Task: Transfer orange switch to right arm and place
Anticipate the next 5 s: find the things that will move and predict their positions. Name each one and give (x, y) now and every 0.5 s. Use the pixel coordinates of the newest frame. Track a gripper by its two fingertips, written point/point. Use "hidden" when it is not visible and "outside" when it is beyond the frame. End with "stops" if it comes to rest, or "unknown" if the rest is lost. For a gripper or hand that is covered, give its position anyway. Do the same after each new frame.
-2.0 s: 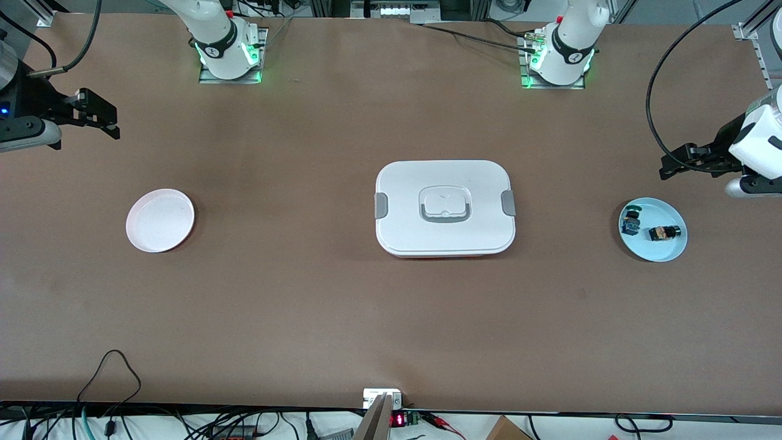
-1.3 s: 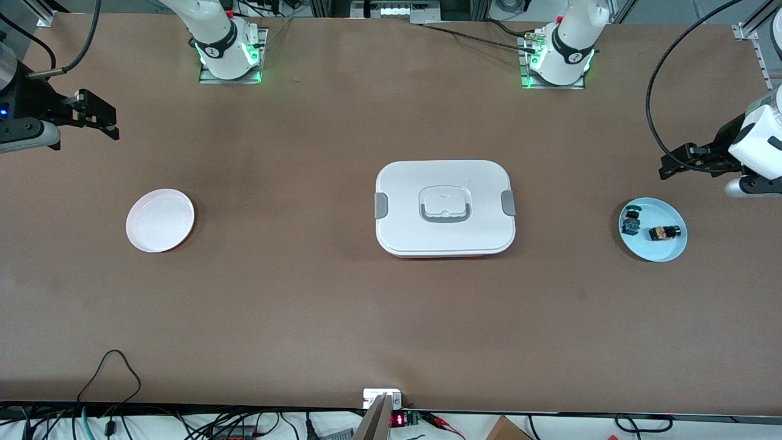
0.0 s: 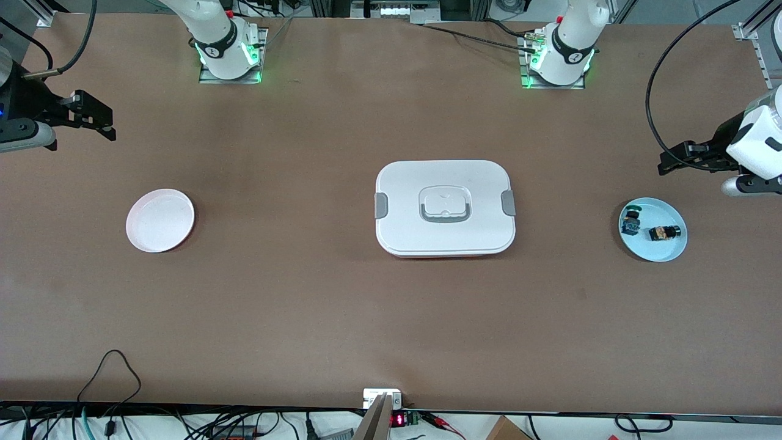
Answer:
robot's left gripper: (661, 171)/(707, 169) (660, 167)/(706, 165) (669, 177)/(712, 172) (693, 212)/(734, 204) (683, 243)/(719, 238) (663, 242)/(697, 238) (657, 236)/(688, 232) (652, 235)/(684, 231) (655, 235)/(678, 233) (660, 228)/(684, 227) (659, 216)/(685, 221)
robot's right gripper: (58, 146)/(113, 137) (58, 146)/(113, 137) (58, 146)/(112, 138) (57, 146)/(112, 138) (56, 148)/(111, 139) (52, 148)/(107, 139) (43, 145)/(99, 137) stops

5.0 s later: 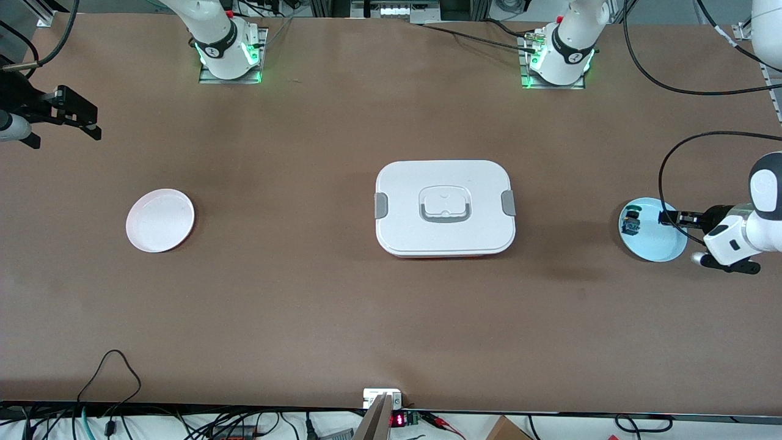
orange and black switch: (670, 218) (628, 218) (578, 220) (528, 223) (479, 229) (420, 213) (374, 200) (372, 198) stops
robot's left gripper: (660, 217)/(686, 221) (617, 212)/(640, 227) (555, 203)/(564, 224) (525, 204)/(523, 236) (475, 209)/(473, 245) (390, 189)/(391, 229) (371, 181)/(374, 221) (370, 179)/(371, 218) stops
robot's right gripper: (42, 144)/(98, 137) (40, 144)/(96, 137) (46, 144)/(102, 136) (103, 147)/(149, 131) (183, 168)/(216, 149) (282, 175)/(306, 159) (328, 178)/(329, 167) (354, 195)/(347, 185) (370, 199)/(363, 188) (380, 193)/(373, 182) (382, 193)/(375, 183)

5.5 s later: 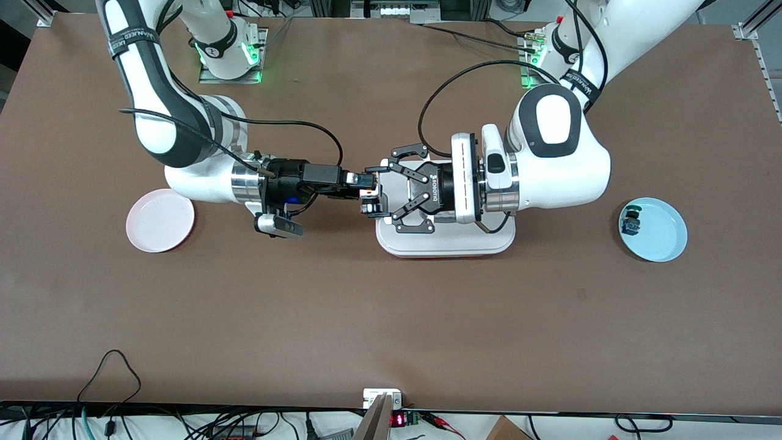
orange and black switch: (369, 196) (369, 196) (368, 196) (357, 198) (329, 205) (292, 208) (225, 205) (159, 202) (153, 208) (164, 210) (171, 213)
robot's left gripper: (366, 175)/(368, 214) (365, 174)/(368, 214) (365, 175)/(368, 214) (368, 166)/(372, 219) (406, 161)/(403, 213) (427, 148)/(423, 193) (457, 144)/(469, 179) (525, 159)/(558, 181) (602, 194)/(649, 209) (657, 223)/(708, 226) (664, 226)/(714, 226)
robot's right gripper: (385, 191)/(378, 182) (386, 191)/(381, 184) (386, 190)/(382, 185) (379, 195)/(374, 190) (339, 205)/(333, 198) (313, 208)/(311, 201) (237, 200)/(237, 193) (163, 194)/(177, 188) (139, 212)/(156, 210) (162, 213)/(177, 210) (159, 216)/(173, 213)

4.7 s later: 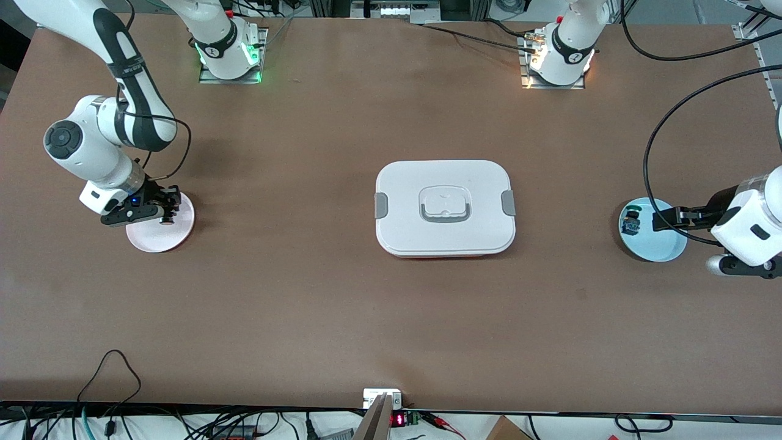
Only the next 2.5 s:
robot's left gripper: (656, 226)/(706, 226) (663, 226)/(713, 226) (655, 216)/(703, 211) (641, 177)/(689, 174) stops
robot's right gripper: (160, 212)/(175, 209) (162, 217)/(176, 214) (149, 219)/(182, 213) (126, 199)/(166, 193) (81, 160)/(129, 153) (89, 165)/(136, 158)

